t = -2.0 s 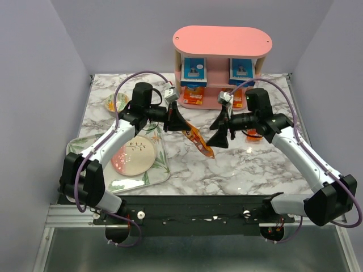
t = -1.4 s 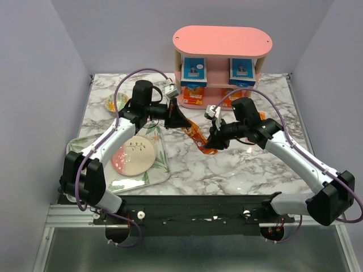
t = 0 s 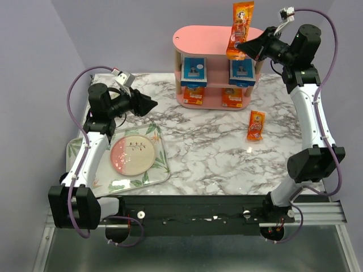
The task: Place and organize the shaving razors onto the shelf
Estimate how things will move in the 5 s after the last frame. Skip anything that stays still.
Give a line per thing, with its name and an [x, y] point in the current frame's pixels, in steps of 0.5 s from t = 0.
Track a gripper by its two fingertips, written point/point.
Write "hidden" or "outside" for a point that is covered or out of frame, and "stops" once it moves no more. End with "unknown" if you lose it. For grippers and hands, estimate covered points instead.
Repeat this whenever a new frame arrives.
orange razor pack: [240, 31] [250, 28] [247, 31] [246, 36] stops
orange razor pack: [256, 126] [256, 126] [256, 126] [256, 126] [256, 126] [256, 126] [256, 126] [257, 125] [259, 114] [240, 108] [222, 105]
robot's left gripper: [151, 98]/[158, 102] [152, 104]/[159, 110] [152, 108]/[159, 114] [152, 109]/[159, 115] [152, 112]/[159, 117] [146, 107]/[156, 113] [143, 113]/[154, 116] [141, 116]/[152, 118] [157, 117]/[166, 121] [184, 116]/[190, 123] [202, 114]/[211, 119]
robot's right gripper: [239, 45]/[239, 45] [247, 42]/[248, 42] [244, 45]/[246, 45] [244, 43]/[250, 42] [255, 36]/[264, 36] [261, 89]/[280, 94] [251, 127]/[268, 132] [255, 136]/[257, 136] [256, 128]/[256, 128] [241, 124]/[241, 124] [226, 121]/[226, 121]

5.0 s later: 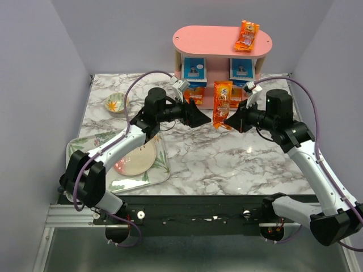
orange razor pack: [222, 105] [230, 104] [228, 103] [226, 104] [221, 103] [216, 76] [206, 37] [198, 30] [197, 28] [198, 34] [199, 33]
robot's left gripper: [202, 114]/[211, 119] [209, 106]/[216, 111] [207, 109]/[213, 116] [213, 113]/[217, 118] [212, 113]/[216, 117] [211, 96]/[211, 96] [201, 49]/[201, 49] [195, 44]/[195, 44] [191, 37]/[195, 39] [187, 34]/[194, 38] [171, 29]/[185, 35]
robot's right gripper: [226, 121]/[226, 121] [226, 120]/[226, 120] [224, 118]/[224, 118] [219, 121]/[219, 121] [219, 120]/[219, 120] [222, 111]/[226, 108] [227, 110]/[234, 106] [229, 111]/[237, 107] [228, 112]/[235, 108] [228, 112]/[236, 108] [224, 113]/[242, 104]

